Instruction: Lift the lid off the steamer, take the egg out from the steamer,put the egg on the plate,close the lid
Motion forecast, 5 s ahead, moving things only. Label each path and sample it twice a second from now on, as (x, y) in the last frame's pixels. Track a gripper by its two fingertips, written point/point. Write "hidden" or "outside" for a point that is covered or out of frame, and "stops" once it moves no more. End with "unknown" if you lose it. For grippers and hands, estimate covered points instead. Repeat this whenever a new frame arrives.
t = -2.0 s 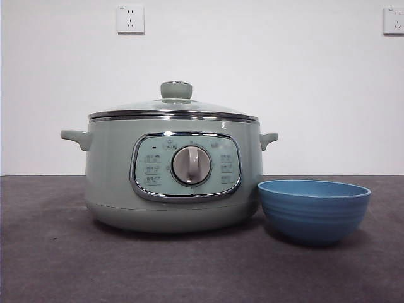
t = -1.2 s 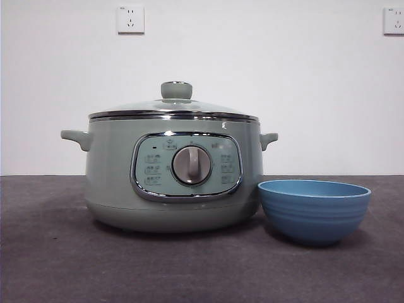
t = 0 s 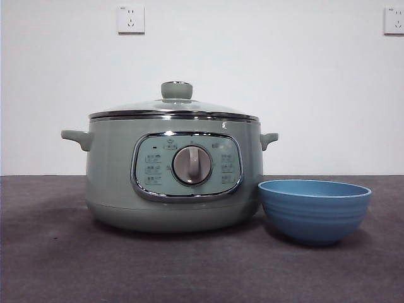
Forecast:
glass lid with green knob: (174, 106) (174, 106) (174, 106) (174, 106) (174, 106) (174, 106) (171, 99) (134, 14) hidden hidden hidden
left gripper: outside (56, 12)/(96, 0) (125, 52)/(165, 25) (150, 74)/(190, 57) (161, 94)/(200, 87) (165, 98)/(197, 97) (163, 88)/(192, 86) outside outside outside outside
right gripper: outside outside outside outside outside outside outside outside (238, 6)/(279, 53) (142, 69)/(191, 91) (146, 138)/(189, 149)

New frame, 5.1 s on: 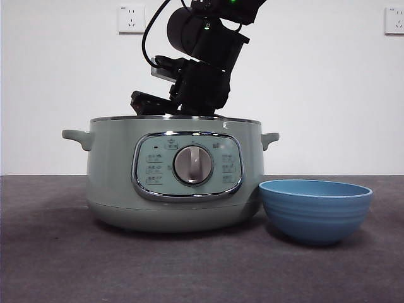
glass lid with green knob: hidden hidden hidden hidden hidden hidden hidden hidden (108, 24) (158, 74) (171, 99)
brown egg: hidden hidden (211, 28) (249, 67) (309, 128) (310, 193) hidden hidden hidden hidden hidden
left gripper: outside outside outside outside outside outside outside outside outside (152, 57)/(182, 56) (164, 88)/(193, 86)
right gripper: (146, 158)/(188, 165) (149, 160)/(180, 166) (174, 79)/(204, 89) (226, 70)/(257, 79) (284, 134)/(316, 134) (284, 201)/(312, 201) (285, 213)/(316, 214) (293, 150)/(327, 156) (306, 52)/(340, 66) outside outside

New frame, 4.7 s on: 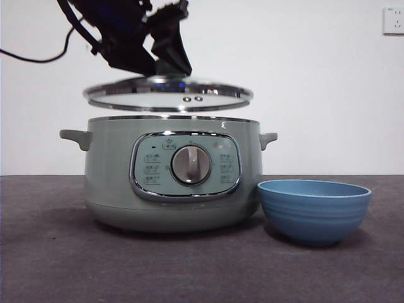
glass lid with green knob: (168, 90) (172, 104) (177, 105) (176, 105) (175, 105) (173, 106) stops
left gripper: (161, 76)/(190, 74) (165, 95)/(195, 94) (170, 97)/(198, 95) (168, 97)/(196, 96) (168, 97)/(196, 96) (165, 98)/(194, 97) (162, 98)/(194, 97) (151, 74)/(192, 64) outside outside outside

